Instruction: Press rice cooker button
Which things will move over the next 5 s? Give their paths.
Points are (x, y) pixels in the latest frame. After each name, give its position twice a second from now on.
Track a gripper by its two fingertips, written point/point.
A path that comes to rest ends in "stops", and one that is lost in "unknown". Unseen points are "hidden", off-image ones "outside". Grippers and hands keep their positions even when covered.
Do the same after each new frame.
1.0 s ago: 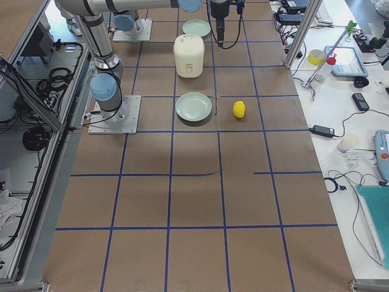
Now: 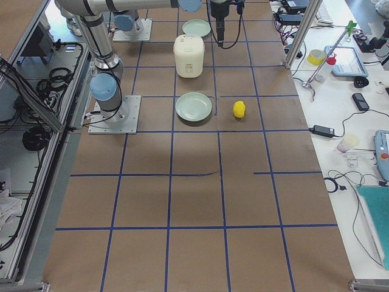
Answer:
black gripper: (221, 47)/(221, 46) (220, 47)/(220, 46) (217, 47)/(217, 46) (207, 46)/(207, 45) (198, 47)/(198, 45) (191, 49)/(191, 48) (188, 50)/(188, 49) (188, 51)/(188, 50) (195, 48)/(195, 46) (204, 44)/(204, 43) (209, 45)/(209, 44)

